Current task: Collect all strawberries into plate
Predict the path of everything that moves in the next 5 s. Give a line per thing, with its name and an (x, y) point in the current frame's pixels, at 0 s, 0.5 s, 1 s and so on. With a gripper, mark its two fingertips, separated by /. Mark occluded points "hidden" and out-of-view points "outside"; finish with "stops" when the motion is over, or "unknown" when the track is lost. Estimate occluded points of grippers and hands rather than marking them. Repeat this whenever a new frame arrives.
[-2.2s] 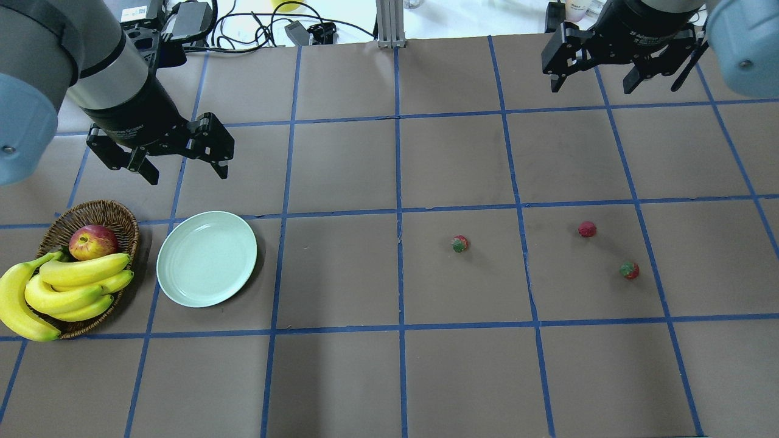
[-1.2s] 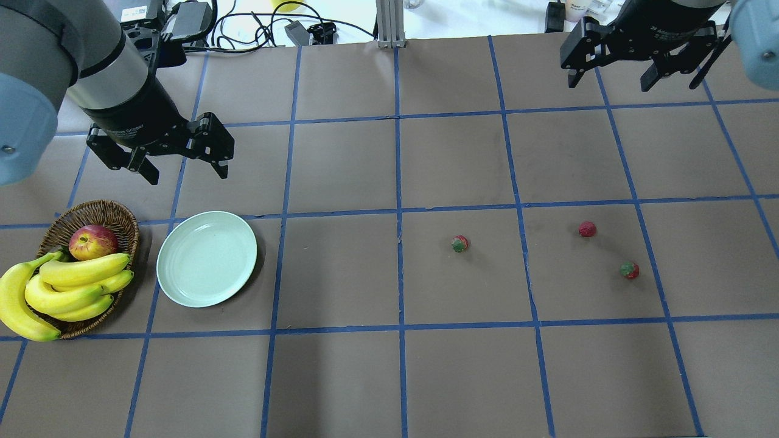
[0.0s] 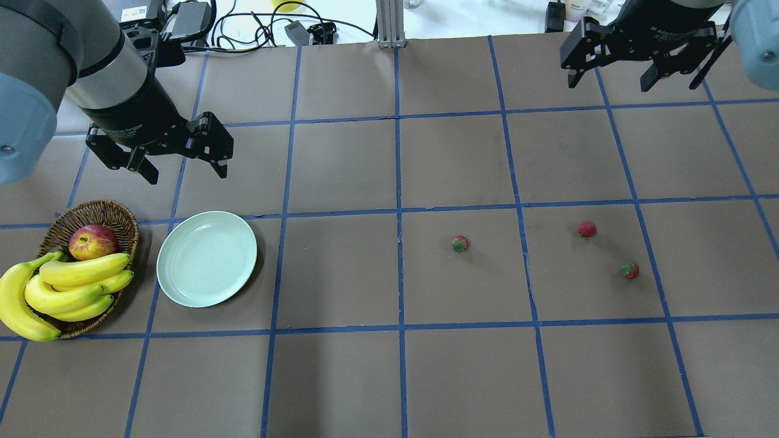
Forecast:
strawberry with green top: (460, 243) (460, 243) (460, 243) (460, 243) (460, 243) (461, 243) (459, 241) (436, 234) (383, 242) hidden hidden
robot's right gripper: (573, 82)/(640, 86) (557, 95)/(622, 98) (468, 157)/(525, 157) (433, 191)/(481, 188) (444, 232)/(486, 230) (445, 239)/(481, 242) (455, 242)/(470, 244) (429, 232)/(444, 234) (361, 247)/(377, 249) (340, 260)/(357, 262) (350, 244)/(393, 247)

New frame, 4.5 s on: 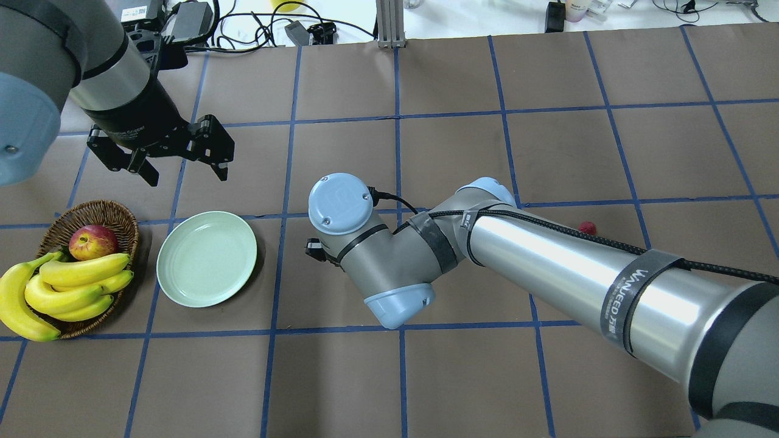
robot's right gripper: (340, 260)/(358, 262) (353, 243)/(397, 245) (467, 216)/(514, 216) (554, 208)/(602, 206) (568, 221)/(613, 221) (567, 228)/(605, 225) (571, 231)/(599, 229) (581, 222)/(596, 220) (495, 192)/(511, 190) (382, 221)/(398, 221) (331, 236)/(346, 237)

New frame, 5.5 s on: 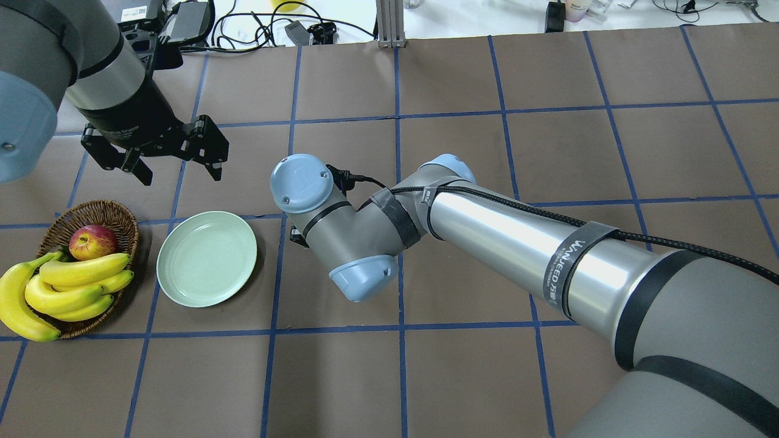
strawberry with green top: hidden hidden (629, 270) (629, 270) (629, 270) (629, 270) (629, 270) (629, 270) (628, 267) (560, 250) (472, 235)
robot's right gripper: (329, 247)/(344, 248) (322, 236)/(359, 239) (427, 190)/(475, 191) (558, 190)/(609, 191) (592, 228)/(639, 242) (604, 243)/(649, 260) (613, 257)/(660, 274) (615, 264)/(649, 276) (617, 263)/(633, 268) (592, 246)/(609, 250) (468, 229)/(485, 232)

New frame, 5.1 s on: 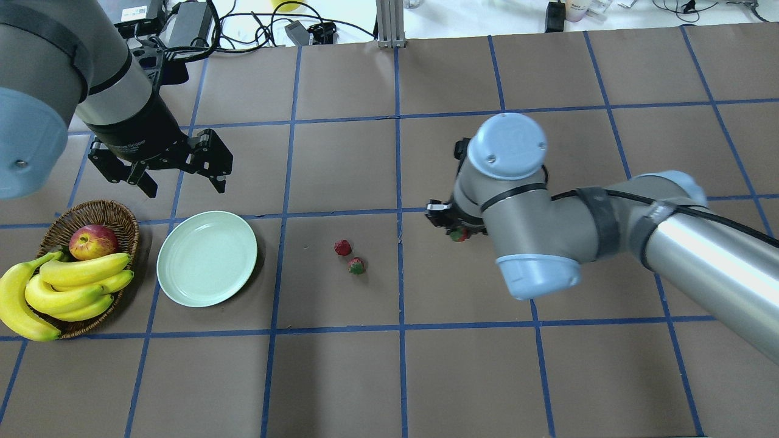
strawberry with green top: (459, 232) (420, 237) (382, 241) (367, 245) (373, 249) (379, 253) stops
robot's left gripper: (159, 194)/(221, 188) (158, 194)/(221, 188) (155, 195)/(217, 189) (154, 194)/(217, 189) (155, 194)/(217, 189) (156, 194)/(219, 189) (159, 193)/(221, 187) (182, 185)/(240, 177) (230, 195)/(280, 180) (274, 213)/(320, 194) (298, 236)/(340, 217)
robot's right gripper: (449, 230)/(466, 233) (369, 242)/(385, 244) (355, 241)/(370, 242) (356, 242)/(372, 242) (353, 244)/(381, 246) (351, 230)/(394, 233) (442, 188)/(492, 191) (526, 95)/(595, 92) (533, 78)/(607, 67) (523, 102)/(589, 91) (533, 104)/(602, 89)

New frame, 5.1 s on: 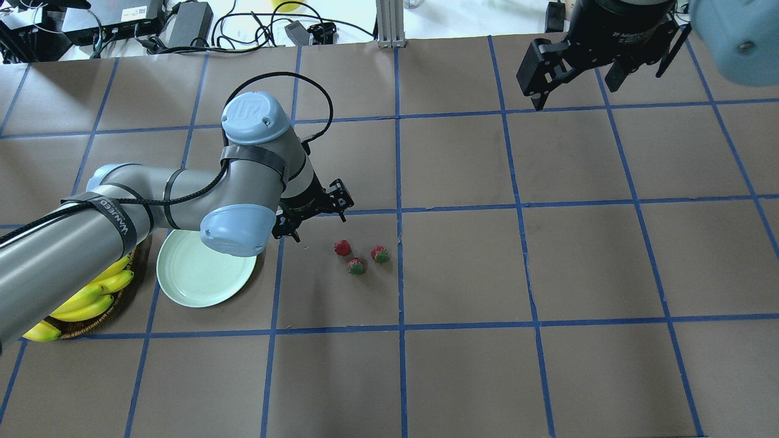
red strawberry: (343, 248) (343, 248) (343, 248) (343, 249) (337, 242) (321, 225) (255, 211) (204, 232) (195, 244) (189, 248) (182, 252)
robot's left gripper: (300, 238)/(341, 219) (309, 244)/(349, 225) (317, 248)/(354, 229) (332, 247)/(348, 239) (335, 244)/(345, 239) (316, 224)/(327, 219) (253, 207)/(265, 204) (199, 230)/(211, 228) (193, 243)/(204, 241) (185, 243)/(209, 238) (194, 222)/(238, 212)
robot's right gripper: (538, 104)/(606, 87) (550, 98)/(621, 83) (550, 100)/(622, 90) (538, 79)/(611, 78) (534, 60)/(608, 61) (542, 68)/(616, 62) (544, 90)/(613, 79) (541, 107)/(606, 96) (553, 106)/(618, 96) stops

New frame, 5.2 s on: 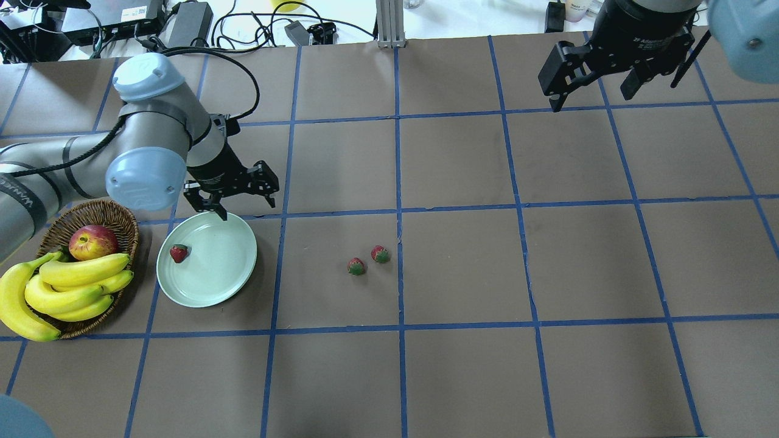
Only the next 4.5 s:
strawberry with green top: (357, 265) (357, 265) (357, 265) (357, 265) (347, 264) (329, 243) (291, 245) (254, 247) (218, 249) (218, 249)
robot's left gripper: (230, 219)/(273, 206) (292, 232)/(335, 220) (319, 258)/(360, 245) (329, 272)/(369, 258) (342, 274)/(361, 267) (324, 247)/(339, 242) (242, 220)/(258, 217) (201, 246)/(216, 243) (191, 249)/(217, 244) (212, 224)/(257, 215)

